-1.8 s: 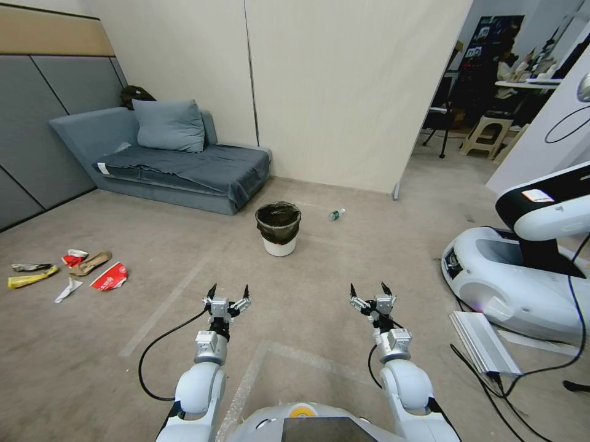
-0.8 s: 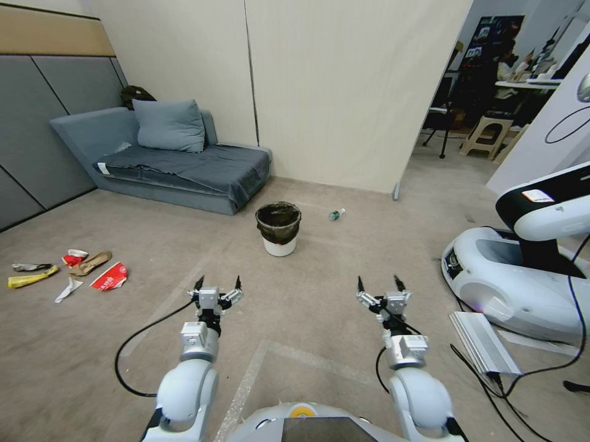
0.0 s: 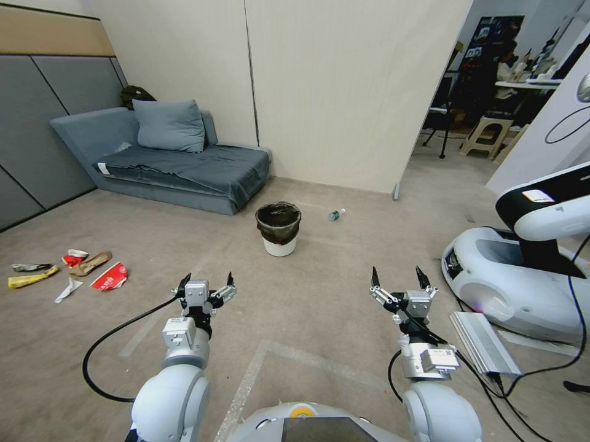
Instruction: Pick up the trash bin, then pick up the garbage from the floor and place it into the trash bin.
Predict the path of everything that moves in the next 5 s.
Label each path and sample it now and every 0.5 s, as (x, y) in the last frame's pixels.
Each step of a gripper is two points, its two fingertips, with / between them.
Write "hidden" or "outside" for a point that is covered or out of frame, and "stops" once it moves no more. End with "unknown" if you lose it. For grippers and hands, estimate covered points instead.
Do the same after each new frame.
white trash bin with black liner: (278, 228) (279, 234) (277, 252) (275, 288) (272, 343) (270, 355) stops
clear plastic bottle with green label: (336, 215) (338, 218) (343, 231) (350, 255) (359, 288) (361, 295) stops
flattened red paper bowl: (110, 277) (105, 285) (81, 313) (33, 371) hidden hidden hidden hidden hidden hidden hidden
robot's left gripper: (191, 275)/(230, 273) (192, 276)/(230, 274) (192, 276)/(231, 275) (193, 276)/(232, 275) (194, 276)/(233, 275) (195, 277)/(233, 276) (195, 276)/(233, 275) (205, 302)/(241, 297) (213, 326)/(248, 322) (211, 332)/(246, 329) (210, 341)/(245, 337)

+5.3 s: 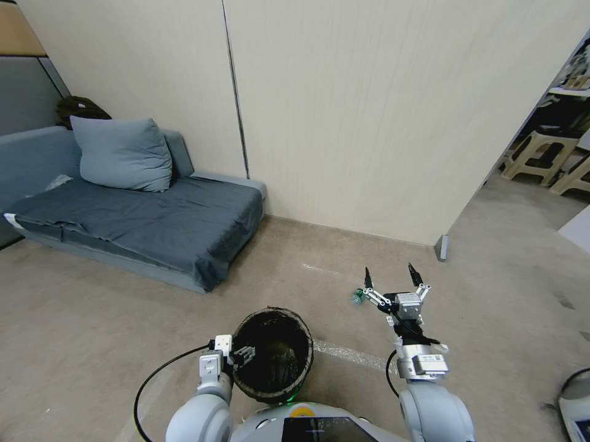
white trash bin with black liner: (270, 355) (270, 355) (272, 355) (276, 355) (275, 348) (285, 319) (286, 308) (283, 306) stops
clear plastic bottle with green label: (360, 295) (360, 295) (361, 296) (363, 296) (361, 295) (360, 295) (360, 295) (363, 300) (367, 309) (369, 314) (369, 314)
robot's left gripper: (216, 344)/(249, 341) (229, 350)/(252, 348) (239, 356)/(244, 355) (243, 356)/(245, 355) (241, 336)/(241, 336) (247, 304)/(247, 304) (247, 293)/(247, 293) (243, 292)/(243, 292) stops
robot's right gripper: (407, 265)/(365, 269) (407, 266)/(365, 270) (406, 266)/(365, 270) (407, 266)/(366, 270) (415, 265)/(371, 268) (419, 263)/(374, 265) (419, 263)/(374, 266) (415, 265)/(371, 268) stops

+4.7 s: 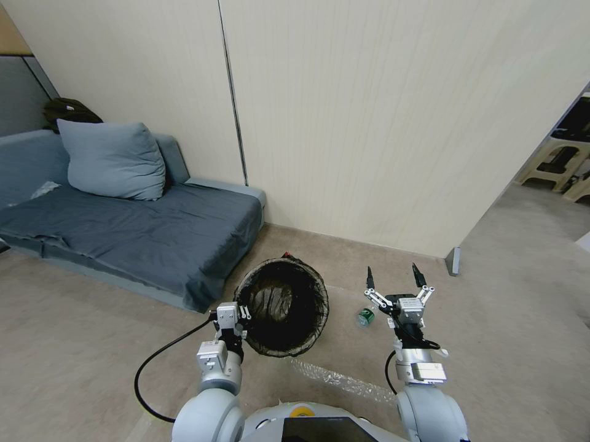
clear plastic bottle with green label: (369, 314) (369, 314) (369, 314) (369, 314) (369, 314) hidden (369, 314) (368, 312) (368, 310) (371, 308) (372, 258)
robot's right gripper: (411, 265)/(368, 269) (411, 265)/(373, 262) (400, 283)/(368, 276) (389, 298)/(361, 289) (374, 315)/(350, 306) (372, 314)/(350, 306) (375, 310)/(353, 302) (374, 314)/(358, 309) (371, 315)/(366, 313) (374, 314)/(369, 312) (373, 254)/(368, 253)

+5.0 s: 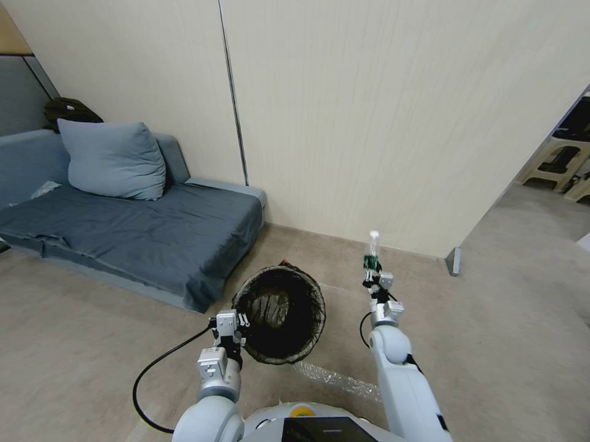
white trash bin with black liner: (279, 314) (288, 319) (291, 320) (289, 319) (287, 318) (285, 318) (283, 320) stops
clear plastic bottle with green label: (372, 258) (305, 272) (270, 295) (272, 309) (277, 308) hidden (285, 334) stops
robot's left gripper: (241, 301)/(241, 301) (251, 305)/(252, 305) (252, 306)/(252, 306) (250, 304)/(251, 304) (249, 303)/(249, 303) (247, 303)/(248, 303) (245, 305)/(245, 305) (240, 306)/(240, 306) stops
robot's right gripper: (373, 254)/(368, 253) (315, 255)/(310, 259) (268, 307)/(263, 312) (276, 315)/(271, 320) (288, 307)/(278, 317) (301, 297)/(277, 321) (321, 264)/(286, 289) (397, 263)/(358, 267) (409, 279)/(371, 278) (410, 277)/(372, 275) (409, 271)/(372, 270)

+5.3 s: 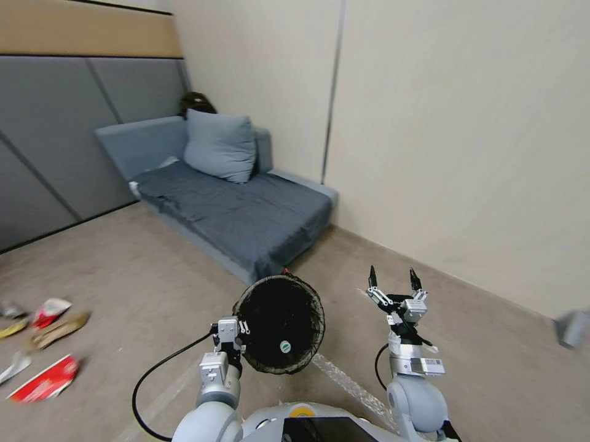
flattened red paper bowl: (46, 380) (121, 320) (171, 290) (217, 275) (263, 261) (303, 257) (324, 258) (324, 259) (326, 271) (331, 301) (338, 336)

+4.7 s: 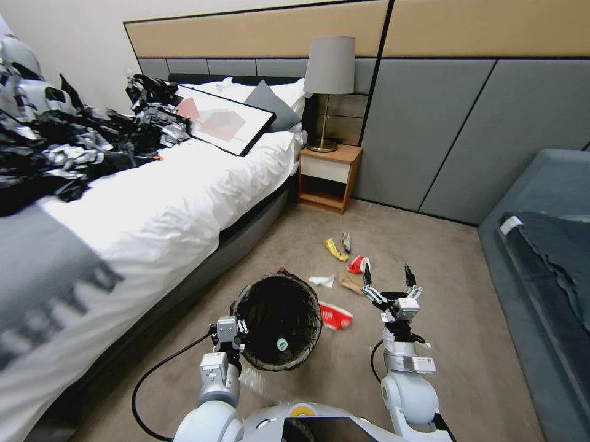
flattened red paper bowl: (334, 316) (341, 350) (347, 378) (347, 378) (347, 378) (347, 378) (347, 378) (347, 378) (347, 377) (348, 374) (347, 372)
robot's right gripper: (404, 265)/(366, 265) (402, 263)/(364, 264) (398, 263)/(360, 265) (396, 264)/(358, 267) (383, 279)/(351, 285) (370, 314)/(346, 329) (369, 339)/(351, 360) (368, 351)/(354, 375) (367, 356)/(355, 381) (363, 358)/(351, 380) (353, 366)/(348, 377)

